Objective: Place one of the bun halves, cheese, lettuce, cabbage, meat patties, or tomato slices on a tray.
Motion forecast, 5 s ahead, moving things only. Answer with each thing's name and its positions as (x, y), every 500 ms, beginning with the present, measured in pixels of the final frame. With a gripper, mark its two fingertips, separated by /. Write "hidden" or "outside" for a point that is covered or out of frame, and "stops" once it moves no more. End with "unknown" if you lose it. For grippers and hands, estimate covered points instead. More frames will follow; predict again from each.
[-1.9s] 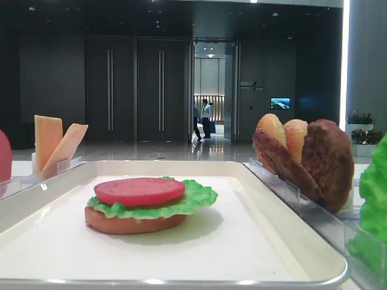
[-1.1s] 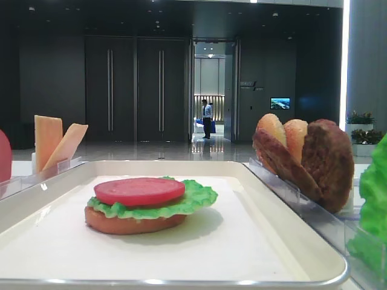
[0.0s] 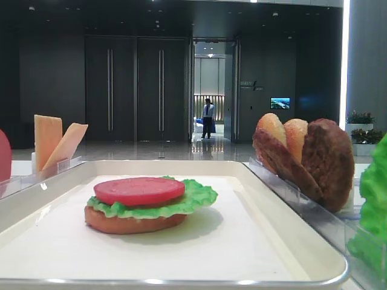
brown meat patty: (287, 166) (287, 166) (287, 166) (287, 166) (287, 166) (289, 165) (291, 163) (288, 127) (231, 100) (121, 65) (131, 98)
robot's right gripper: outside outside (318, 33)/(366, 39) (237, 99)/(285, 102) (235, 144)/(281, 143) (251, 152)/(283, 149) (259, 150)/(271, 149) (275, 111)/(285, 110) (215, 71)/(225, 74) (113, 19)/(123, 28) (130, 55)/(138, 64)

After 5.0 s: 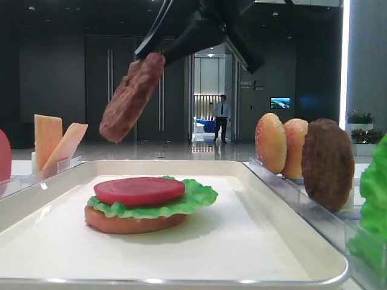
brown meat patty: (131, 97) (128, 113) (126, 144) (131, 148) (146, 158) (154, 173) (157, 179) stops
robot's right gripper: (130, 52)/(138, 61) (127, 65)/(135, 73) (124, 105)/(132, 112) (127, 109)/(136, 116) (132, 118)/(165, 140) (146, 130)/(181, 150) (150, 117)/(186, 139) (196, 38)/(233, 57) (305, 69)/(341, 73) outside outside

